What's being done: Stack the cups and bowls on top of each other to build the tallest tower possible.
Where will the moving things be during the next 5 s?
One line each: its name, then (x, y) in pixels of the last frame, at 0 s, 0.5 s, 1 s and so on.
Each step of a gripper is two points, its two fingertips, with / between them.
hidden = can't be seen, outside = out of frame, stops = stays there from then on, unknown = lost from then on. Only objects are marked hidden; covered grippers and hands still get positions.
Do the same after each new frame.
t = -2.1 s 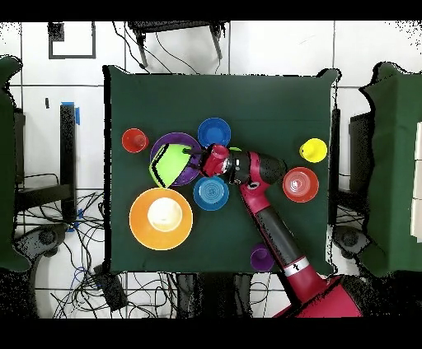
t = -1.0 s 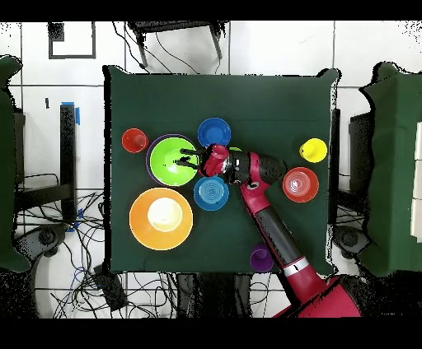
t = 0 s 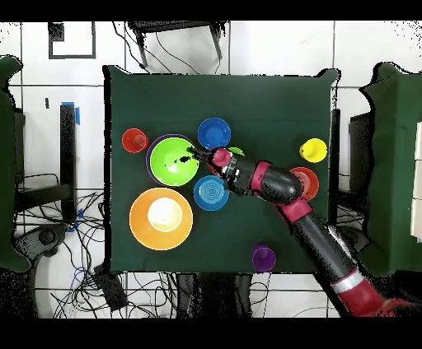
gripper: (194, 148)/(197, 154) (208, 146)/(213, 152) (182, 135)/(191, 141) (146, 139)/(160, 144) (147, 122)/(162, 127) (172, 107)/(187, 114) (178, 111)/(192, 118) (174, 124)/(186, 131) (177, 130)/(188, 138) (179, 122)/(190, 131) (179, 116)/(190, 126)

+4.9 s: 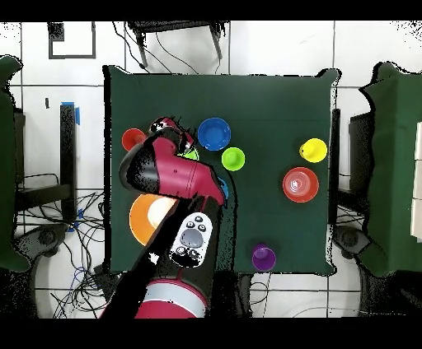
green bowl: (174, 161) (174, 161) (174, 161) (174, 161) (174, 161) (174, 161) (174, 161) (172, 159) (171, 157) (169, 155) (168, 155)
gripper: (179, 116)/(190, 125) (179, 122)/(190, 132) (173, 127)/(183, 137) (171, 128)/(179, 139) (172, 133)/(179, 144) (172, 143)/(178, 153) (174, 148)/(179, 158) (173, 144)/(178, 155) (169, 144)/(174, 154) (157, 142)/(163, 152) (151, 143)/(158, 154)

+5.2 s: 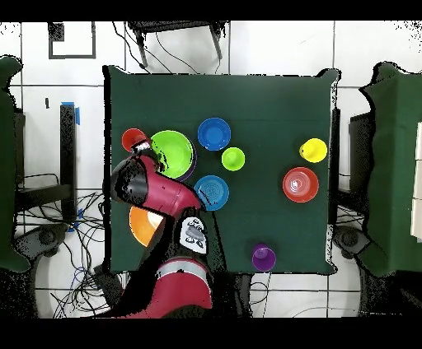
gripper: (154, 141)/(161, 152) (158, 135)/(164, 146) (160, 123)/(166, 135) (161, 116)/(167, 128) (168, 115)/(173, 127) (173, 116)/(178, 128) (171, 116)/(176, 127) (170, 116)/(174, 127) (170, 116)/(174, 127) (167, 117)/(172, 128) (168, 125)/(173, 137)

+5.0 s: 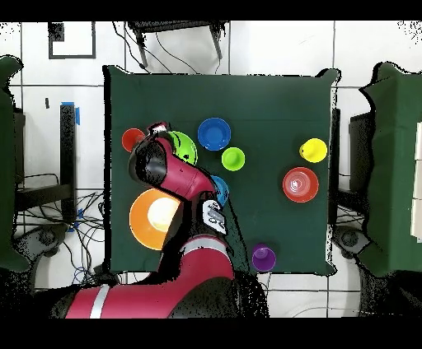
green bowl: (172, 155) (172, 155) (173, 156) (173, 157) (173, 157) (172, 158) (170, 159) (181, 154) (174, 145) (159, 122) (139, 105)
gripper: (168, 124)/(173, 136) (170, 129)/(175, 140) (172, 129)/(176, 140) (170, 133)/(170, 134) (167, 133)/(168, 134) (164, 136)/(164, 137) (167, 139)/(167, 139) (175, 135)/(175, 135) (161, 128)/(161, 128) (141, 108)/(141, 108) (120, 98)/(120, 98)

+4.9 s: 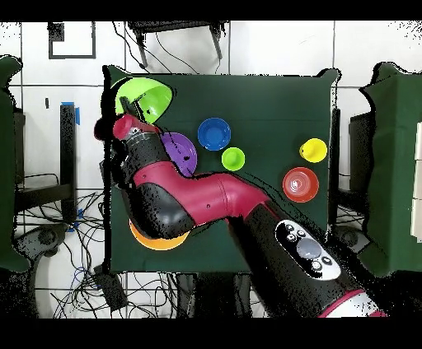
green bowl: (144, 104) (118, 107) (100, 134) (83, 159) (84, 174) (101, 174) (111, 170) (119, 167) (126, 166) (131, 165) (132, 163)
gripper: (127, 98)/(127, 98) (107, 109)/(107, 109) (102, 141)/(102, 141) (89, 170)/(89, 170) (91, 189)/(91, 189) (110, 186)/(110, 186) (121, 181)/(121, 181) (128, 179)/(128, 179) (134, 179)/(134, 179) (140, 178)/(140, 178) (140, 175)/(140, 175)

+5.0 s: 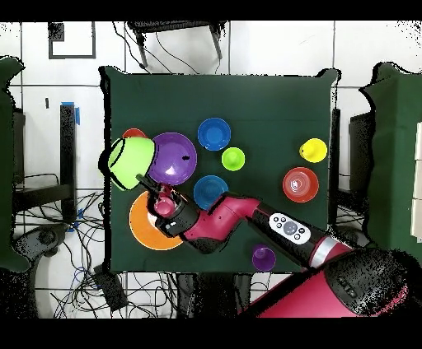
green bowl: (132, 163) (124, 157) (122, 148) (133, 146) (138, 146) (137, 146) (135, 145) (137, 145) (139, 147) (137, 147) (135, 147)
orange bowl: (161, 219) (161, 219) (161, 219) (161, 219) (161, 219) (161, 219) (161, 219) (162, 221) (166, 222) (167, 223) (168, 224)
gripper: (140, 175)/(140, 175) (132, 168)/(132, 168) (129, 160)/(129, 160) (141, 156)/(141, 156) (146, 157)/(146, 157) (145, 157)/(145, 157) (142, 158)/(142, 158) (146, 156)/(146, 156) (149, 159)/(149, 159) (146, 160)/(146, 160) (143, 161)/(143, 161)

